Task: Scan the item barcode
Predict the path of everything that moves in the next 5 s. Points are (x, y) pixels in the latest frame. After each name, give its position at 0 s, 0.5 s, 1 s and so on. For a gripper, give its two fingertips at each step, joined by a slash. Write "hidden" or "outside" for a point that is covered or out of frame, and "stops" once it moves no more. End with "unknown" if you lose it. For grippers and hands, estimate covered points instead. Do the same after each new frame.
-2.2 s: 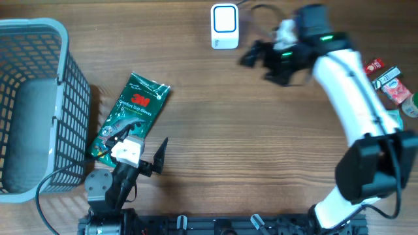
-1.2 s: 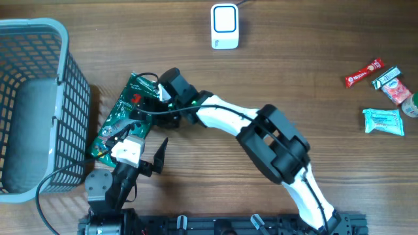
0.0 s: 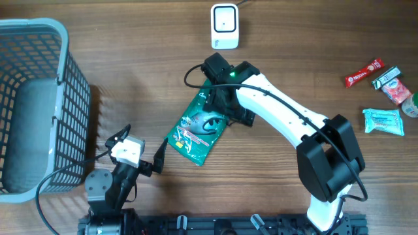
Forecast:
green 3M glove package: (204, 120) (202, 120) (212, 136) (214, 149) (224, 148) (228, 146) (232, 144) (236, 135) (240, 122) (242, 116) (244, 114)
robot's right gripper: (213, 110)/(242, 120) (203, 106)/(226, 123) (232, 134)/(233, 135) (213, 148)/(214, 149) (238, 135)/(248, 145) (228, 125)/(249, 122) (240, 141)/(240, 141) (226, 143)/(226, 143) (242, 114)/(242, 114) (234, 101)/(259, 90) (221, 138)/(238, 114)

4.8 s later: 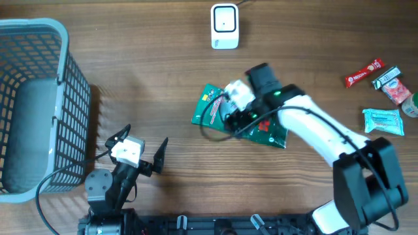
green 3M glove package: (242, 116) (247, 111) (247, 112) (239, 119) (209, 127) (236, 121) (252, 117) (255, 119) (250, 114) (229, 102) (208, 89)
robot's right gripper: (226, 129)/(245, 110) (237, 135)/(255, 112) (239, 137)/(257, 120) (249, 139)/(250, 138) (205, 131)/(205, 132) (237, 113)/(249, 114) (234, 99)/(266, 98) (254, 111)/(256, 111) (264, 101)/(265, 101) (247, 82)/(247, 83) (201, 100)/(200, 99)

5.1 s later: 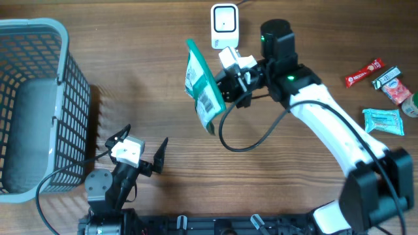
green 3M glove package: (204, 87) (204, 88) (198, 78) (199, 79) (211, 95) (227, 75) (245, 40) (240, 51) (309, 64) (335, 65) (341, 71)
red stick sachet: (364, 72) (364, 72) (364, 72) (364, 72) (364, 72) (364, 72) (364, 72) (364, 72) (364, 72) (364, 72) (374, 79)
robot's right gripper: (198, 97)/(198, 96) (196, 95)/(196, 94) (195, 88)/(194, 87) (196, 87)/(196, 88) (198, 91)/(198, 91) (237, 72)/(238, 72) (245, 40)/(246, 40) (242, 52)/(243, 52) (313, 66)/(313, 66) (328, 61)/(329, 61) (353, 76)/(354, 76)

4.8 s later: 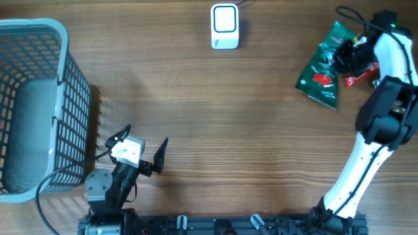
green 3M glove package: (329, 65) (359, 80) stops
red stick sachet: (364, 72) (388, 89) (388, 89) hidden hidden hidden (388, 89) stops
small dark green and white pack: (386, 77) (403, 87) (403, 86) hidden hidden hidden (403, 86) stops
robot's right gripper: (333, 67)/(333, 67) (366, 68)/(376, 86) (381, 14)/(404, 43) (368, 39)/(409, 55) (393, 50)/outside outside (338, 108)/(386, 90) (307, 127)/(347, 109) (304, 117)/(336, 112) (303, 118)/(333, 120) (303, 118)/(333, 120)

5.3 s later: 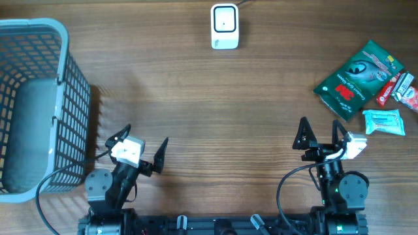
robot's left gripper: (132, 126)/(165, 139) (111, 126)/(145, 125) stops

